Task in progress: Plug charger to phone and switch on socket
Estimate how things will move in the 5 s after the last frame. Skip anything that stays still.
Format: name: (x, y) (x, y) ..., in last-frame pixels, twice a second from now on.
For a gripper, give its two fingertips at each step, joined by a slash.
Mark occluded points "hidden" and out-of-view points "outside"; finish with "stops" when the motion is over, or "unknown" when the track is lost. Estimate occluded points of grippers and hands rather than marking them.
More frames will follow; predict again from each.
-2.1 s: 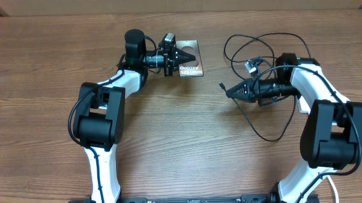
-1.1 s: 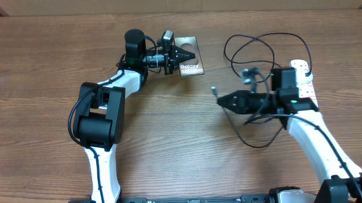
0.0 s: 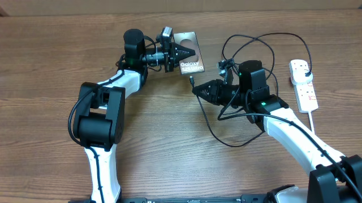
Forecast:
robot's right gripper: (194, 91)/(194, 91) (194, 88)/(194, 88) (195, 88)/(195, 88) (195, 88)/(195, 88) (195, 88)/(195, 88) (198, 87)/(198, 87) (198, 86)/(199, 86) (197, 83)/(197, 83) (197, 80)/(197, 80) (196, 80)/(196, 80) (196, 77)/(196, 77)

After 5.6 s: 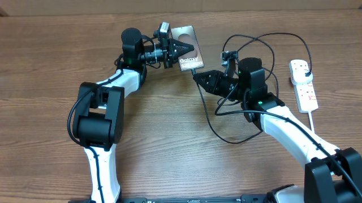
Galaxy smartphone: (187, 48) (193, 55) (188, 57) (184, 74) (177, 84) (174, 87) stops
black charger cable: (252, 79) (252, 81) (252, 81) (251, 84) (249, 86) stops
robot's left gripper: (194, 49)/(194, 49) (199, 55)/(199, 55) (195, 57)/(195, 56) (188, 77)/(188, 77) (179, 87)/(185, 81) (167, 94)/(180, 80) (148, 112)/(165, 93) (136, 95)/(157, 80) (155, 65)/(179, 55) (161, 62)/(186, 54) (161, 62)/(186, 54)
robot's right gripper: (197, 76)/(197, 76) (196, 82)/(206, 86) (219, 85)/(234, 84) (219, 89)/(236, 87) (223, 89)/(242, 88) (253, 86)/(274, 92) (282, 57)/(307, 67) (342, 62)/(342, 62) (336, 70)/(336, 70) (322, 81)/(322, 81) (314, 81)/(314, 81)

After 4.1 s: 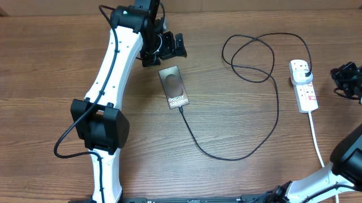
robot's left gripper: (159, 63)/(184, 54) (161, 62)/(186, 54) (161, 62)/(186, 54) (161, 62)/(186, 54) (161, 62)/(186, 54) (161, 62)/(186, 54) (160, 68)/(185, 60) (159, 67)/(184, 63) (137, 55)/(169, 55) (103, 78)/(143, 81) (106, 78)/(146, 84)
robot's right gripper: (334, 72)/(334, 72) (318, 80)/(318, 80) (313, 82)/(313, 82) (311, 84)/(311, 84) (309, 83)/(309, 83) (307, 85)/(307, 85) (297, 95)/(297, 95) (331, 65)/(331, 65) (249, 70)/(278, 67) (244, 81)/(275, 75) (243, 87)/(273, 81)

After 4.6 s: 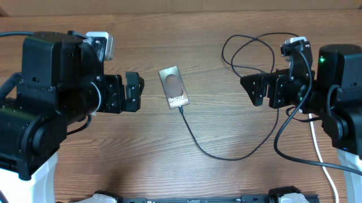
robot's left gripper: (103, 81)/(143, 83) (112, 74)/(152, 85) (115, 104)/(152, 119) (119, 116)/(153, 129) (116, 135)/(148, 146) (85, 137)/(120, 134) (75, 116)/(110, 111) (83, 114)/(113, 110) (81, 114)/(110, 111) (91, 123)/(117, 116) (91, 123)/(117, 116)
robot's right gripper: (244, 81)/(274, 75) (242, 88)/(271, 78) (238, 110)/(266, 94) stops

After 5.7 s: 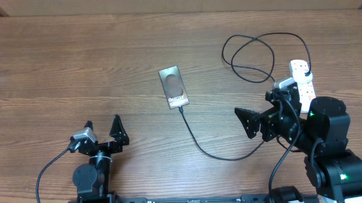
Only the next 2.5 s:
robot's right gripper: (237, 110)/(265, 95) (247, 108)/(278, 96) (238, 123)/(266, 109) (235, 126)/(262, 112) (245, 119)/(272, 112) (245, 119)/(273, 112)

